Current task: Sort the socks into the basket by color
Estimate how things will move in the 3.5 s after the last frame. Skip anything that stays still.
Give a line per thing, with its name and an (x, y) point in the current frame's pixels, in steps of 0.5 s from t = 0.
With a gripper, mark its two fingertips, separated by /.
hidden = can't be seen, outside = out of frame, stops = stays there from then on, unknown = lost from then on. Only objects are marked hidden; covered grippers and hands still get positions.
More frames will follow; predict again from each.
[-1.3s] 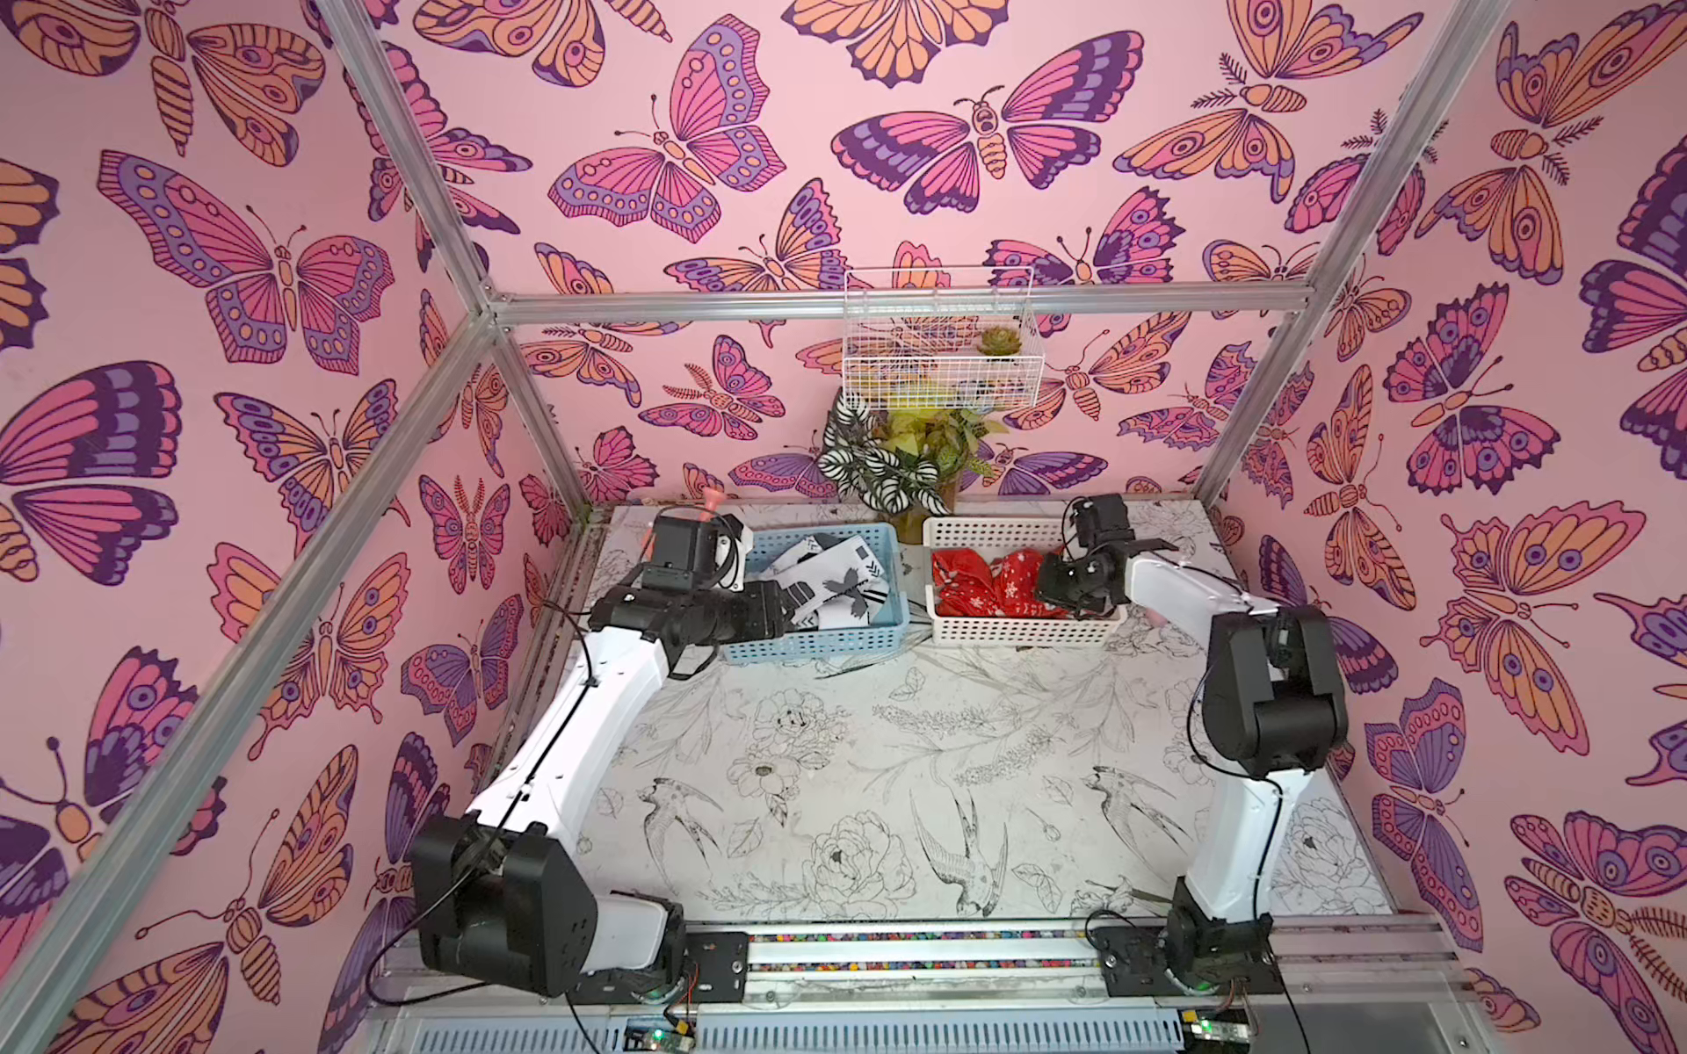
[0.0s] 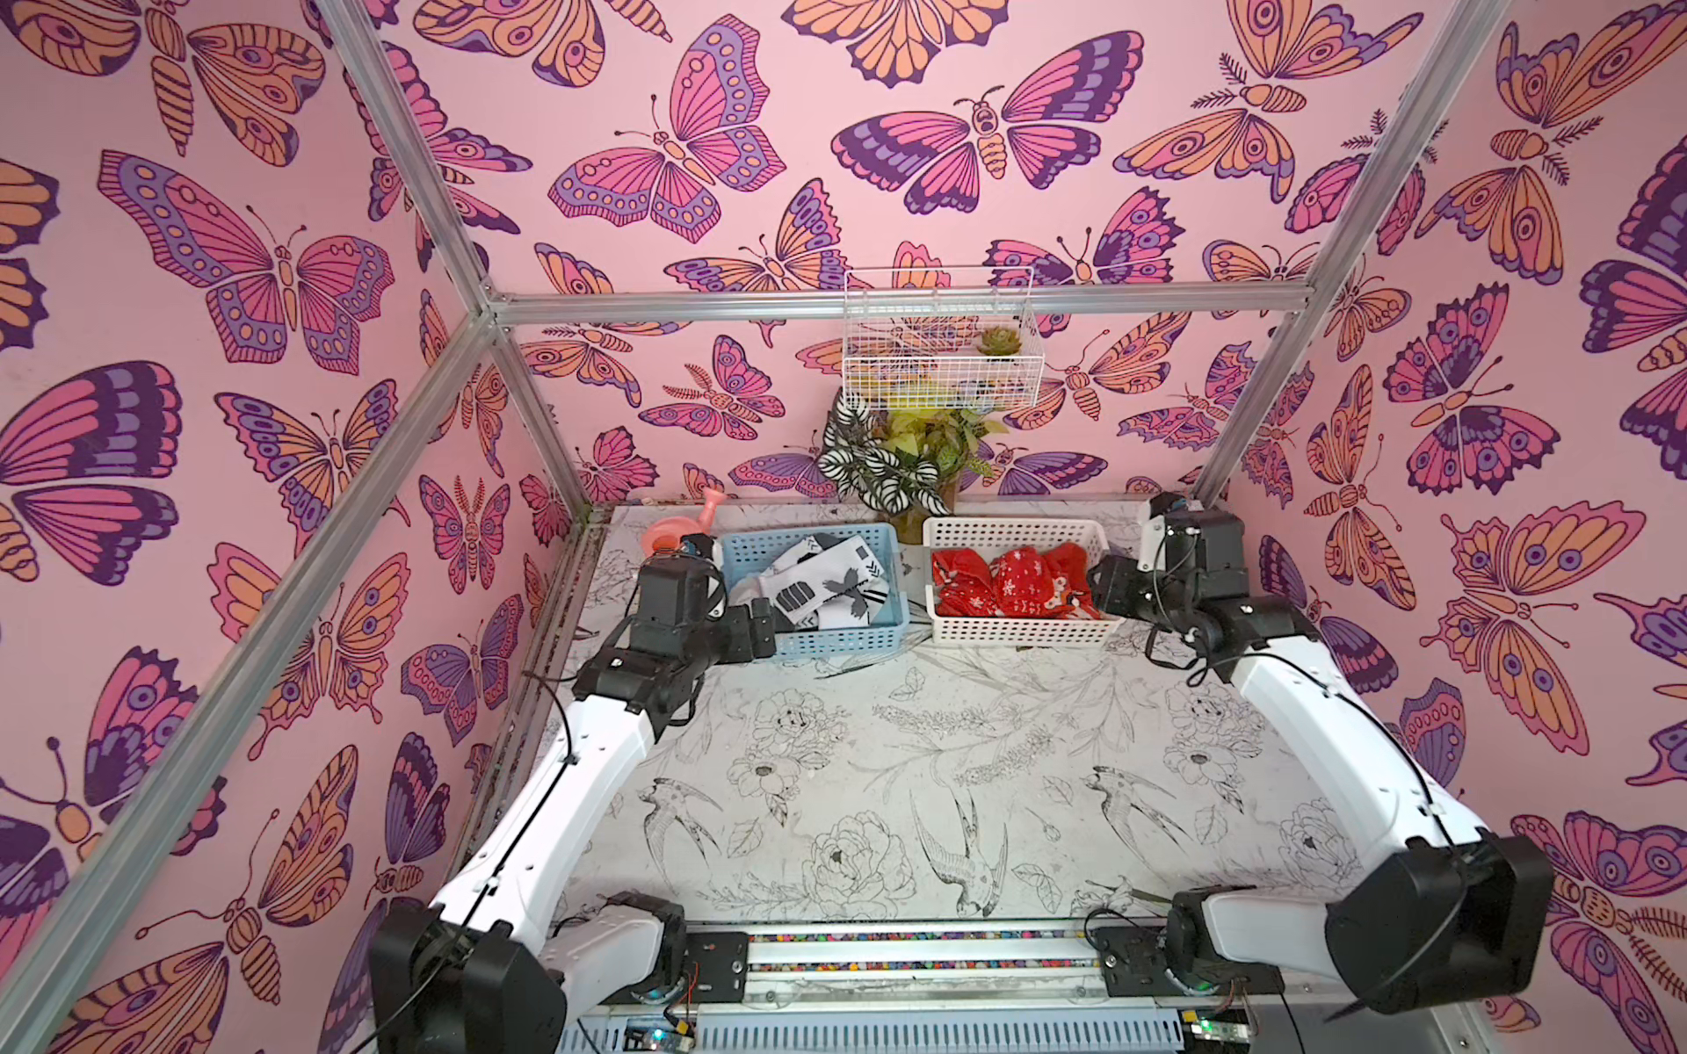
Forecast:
left gripper: (730, 609)/(780, 624) (671, 642)/(749, 646) (653, 657)/(737, 655) (648, 659)/(731, 658) stops
right gripper: (1089, 596)/(1110, 569) (1089, 613)/(1136, 596) (1095, 633)/(1158, 622) (1098, 645)/(1168, 638) (1098, 655)/(1172, 652) stops

